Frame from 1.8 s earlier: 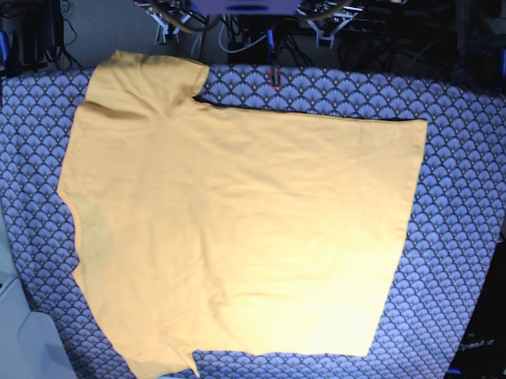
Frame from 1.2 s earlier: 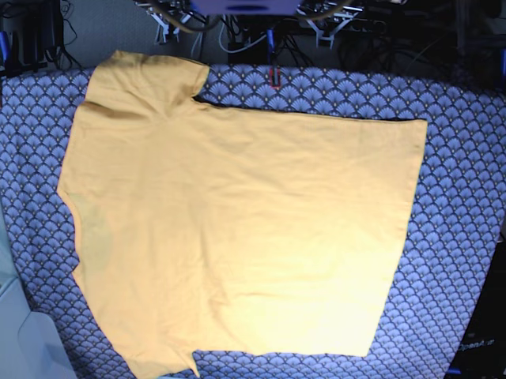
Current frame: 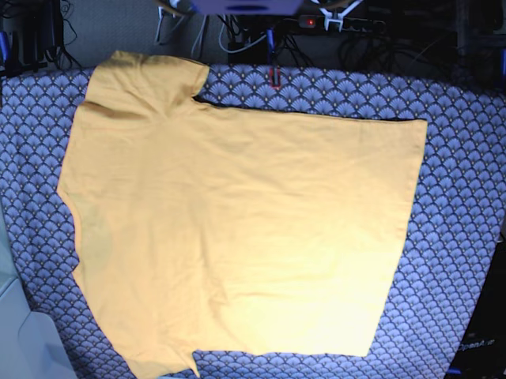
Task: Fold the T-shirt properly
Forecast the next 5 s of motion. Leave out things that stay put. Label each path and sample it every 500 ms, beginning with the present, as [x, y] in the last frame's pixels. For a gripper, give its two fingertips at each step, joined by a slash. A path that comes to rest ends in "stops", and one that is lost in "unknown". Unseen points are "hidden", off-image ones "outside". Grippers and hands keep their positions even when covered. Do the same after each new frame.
robot's left gripper: [323, 1]/[323, 1] outside outside outside [375, 20]/[375, 20] [412, 84]/[412, 84] [427, 92]/[427, 92] [430, 93]/[429, 93] [424, 91]/[424, 91] stops
robot's right gripper: outside outside outside outside [137, 56]/[135, 56] [102, 107]/[90, 109] [88, 97]/[78, 96] [94, 94]/[84, 93] [102, 92]/[92, 91] [98, 91]/[89, 89] [107, 86]/[101, 86]

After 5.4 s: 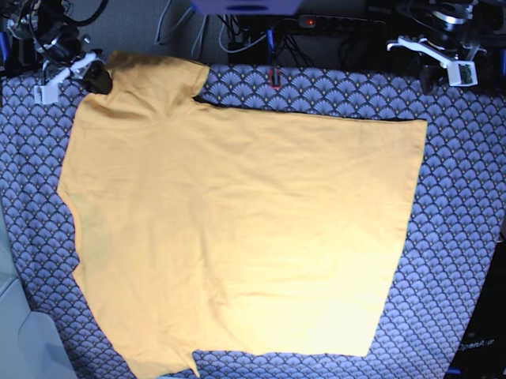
yellow T-shirt: [227, 219] [227, 219] [227, 219] [227, 219] [227, 219] [226, 219] [225, 227] [226, 246] [227, 261] [225, 265] [224, 270]
robot's left gripper: [424, 93]/[424, 93] [446, 94]/[443, 95] [456, 121]/[435, 124] [438, 128]/[421, 135] [429, 129]/[413, 135] [413, 127]/[412, 127] [419, 147]/[418, 147] [436, 196]/[435, 196] [421, 219]/[420, 219] [397, 258]/[396, 259] [401, 275]/[400, 276]
robot's right gripper: [111, 87]/[106, 86] [105, 88]/[104, 88] [100, 88]/[99, 88] [100, 88]/[99, 88] [100, 88]/[99, 88] [98, 88]/[97, 88] [84, 122]/[82, 122] [67, 180]/[66, 180] [79, 222]/[78, 222] [84, 245]/[83, 245] [83, 256]/[82, 256]

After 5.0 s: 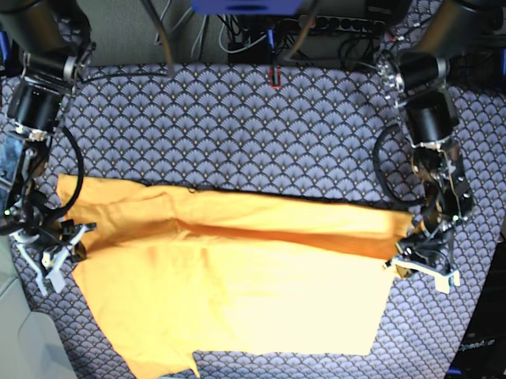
yellow T-shirt: [224, 270] [224, 271] [224, 271] [224, 271] [224, 271] [224, 271] [224, 271] [224, 271] [224, 271] [225, 265] [231, 244]
robot's left gripper: [401, 275]/[400, 276] [401, 283]/[400, 283] [401, 279]/[401, 279] [413, 268]/[393, 279] [416, 239]/[395, 248] [415, 233]/[394, 242] [416, 234]/[396, 244] [417, 218]/[399, 230] [407, 222]/[393, 231] [392, 220]/[390, 221] [412, 197]/[410, 197]
robot's right gripper: [83, 256]/[82, 256] [88, 254]/[86, 254] [97, 265]/[96, 265] [101, 264]/[86, 267] [75, 222]/[54, 223] [76, 196]/[56, 196] [77, 192]/[66, 192] [76, 192]/[70, 192] [76, 192]/[70, 192] [75, 191]/[72, 191] [82, 152]/[79, 153]

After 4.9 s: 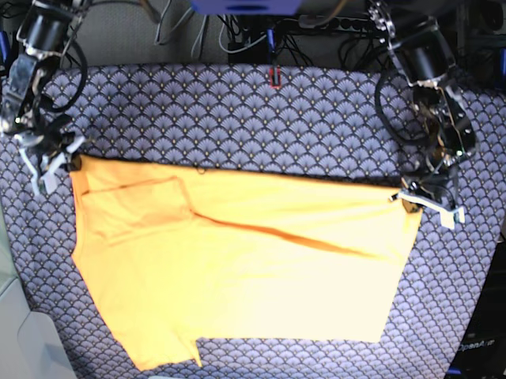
yellow T-shirt: [229, 253] [235, 220] [239, 195] [241, 190] stops
robot's left gripper: [408, 211]/[407, 212] [416, 164]/[414, 165] [426, 131]/[424, 131] [430, 118]/[428, 119] [440, 117]/[425, 123] [478, 142]/[456, 153] [488, 173]/[465, 183] [494, 175]/[470, 185] [494, 174]/[470, 184] [494, 175]/[470, 185] [489, 204]/[466, 215]
robot's right gripper: [79, 167]/[76, 168] [78, 130]/[75, 131] [77, 102]/[74, 102] [77, 95]/[74, 96] [77, 97]/[59, 100] [20, 146]/outside [82, 254]/[60, 254] [114, 270]/[93, 270] [116, 250]/[96, 249] [121, 249]/[103, 249] [112, 248]/[110, 248]

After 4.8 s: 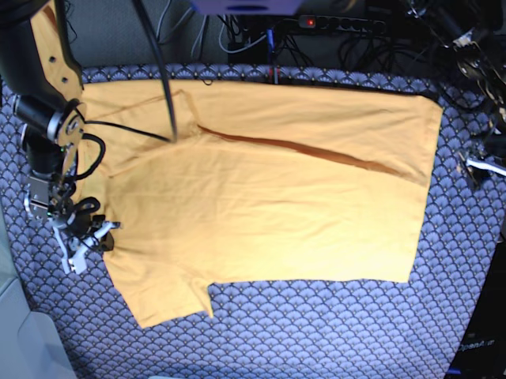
yellow T-shirt: [241, 188] [241, 188] [241, 188] [241, 188] [241, 188] [241, 188] [241, 188] [240, 185] [240, 176] [240, 164] [240, 152]
robot's left gripper: [495, 179]/[471, 189] [442, 267]/[415, 272] [422, 266]/[397, 272] [420, 272]/[396, 278] [421, 254]/[397, 262] [417, 254]/[392, 262] [404, 257]/[403, 258] [404, 252]/[402, 252] [410, 249]/[408, 249] [424, 234]/[423, 234] [422, 206]/[421, 206]
robot's right gripper: [113, 248]/[111, 248] [113, 247]/[111, 247] [109, 247]/[107, 247] [107, 246]/[105, 246] [107, 246]/[106, 246] [107, 246]/[106, 246] [107, 246]/[106, 246] [97, 244]/[95, 244] [87, 232]/[86, 233] [87, 203]/[85, 204] [74, 173]/[72, 173]

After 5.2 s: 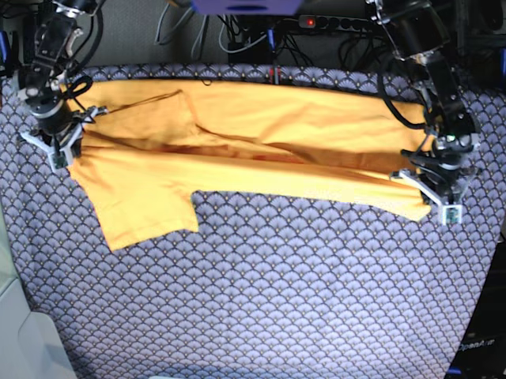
robot's left gripper: [427, 201]/[426, 201] [440, 186]/[439, 186] [442, 178]/[441, 178] [436, 176]/[435, 176] [431, 173]/[430, 173] [425, 167]/[413, 165] [439, 162]/[418, 161] stops
robot's right gripper: [78, 155]/[76, 155] [83, 152]/[81, 153] [91, 130]/[89, 130] [93, 115]/[91, 115] [65, 130]/[63, 130] [72, 139]/[54, 142] [86, 153]/[67, 157] [84, 156]/[66, 159] [99, 151]/[81, 154] [90, 147]/[73, 149] [102, 149]/[85, 151]

